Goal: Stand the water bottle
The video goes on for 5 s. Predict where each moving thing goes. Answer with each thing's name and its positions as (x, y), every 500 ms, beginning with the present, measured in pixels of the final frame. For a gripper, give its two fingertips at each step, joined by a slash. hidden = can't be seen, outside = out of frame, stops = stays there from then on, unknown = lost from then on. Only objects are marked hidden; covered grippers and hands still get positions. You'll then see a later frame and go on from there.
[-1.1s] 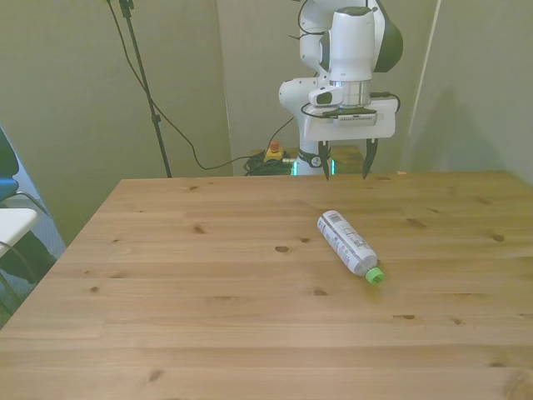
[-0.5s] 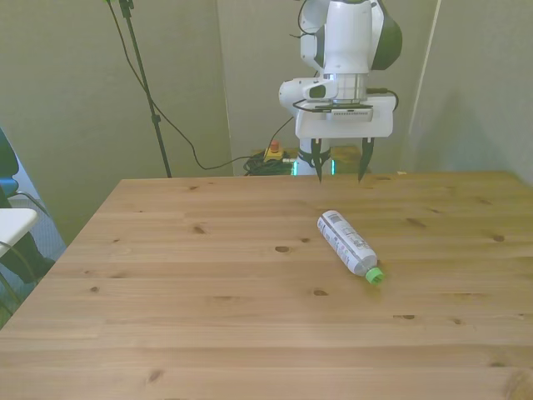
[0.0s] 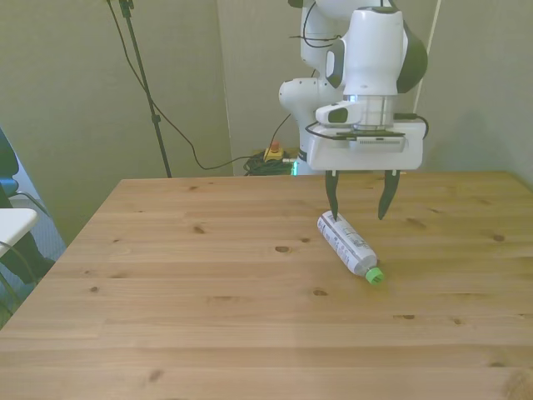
white-labeled water bottle with green cap: (349, 245) (349, 245) (349, 245) (350, 245) (353, 246) (359, 242) (353, 232) (331, 223) (311, 227) (313, 230) (318, 239)
gripper: (339, 218)/(380, 217) (349, 259)/(391, 259) (347, 275)/(388, 275) (348, 276)/(382, 276) (353, 273)/(371, 274) (348, 271)/(361, 274) (347, 236)/(360, 239) (316, 195)/(329, 201) (301, 198)/(311, 205) (307, 202)/(316, 209) (315, 205)/(325, 212)

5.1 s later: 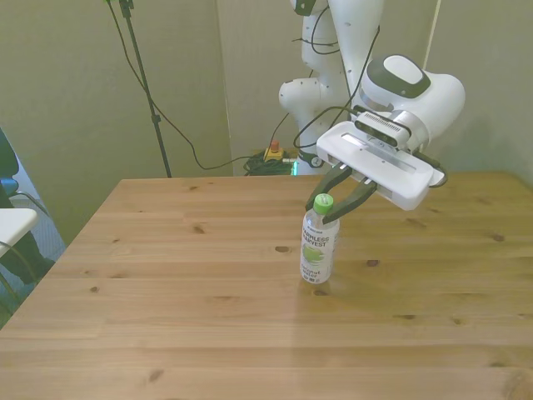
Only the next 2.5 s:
gripper: (315, 208)/(325, 215) (316, 222)/(326, 230) (317, 221)/(332, 234) (308, 206)/(338, 228) (325, 179)/(367, 198) (347, 178)/(392, 188)

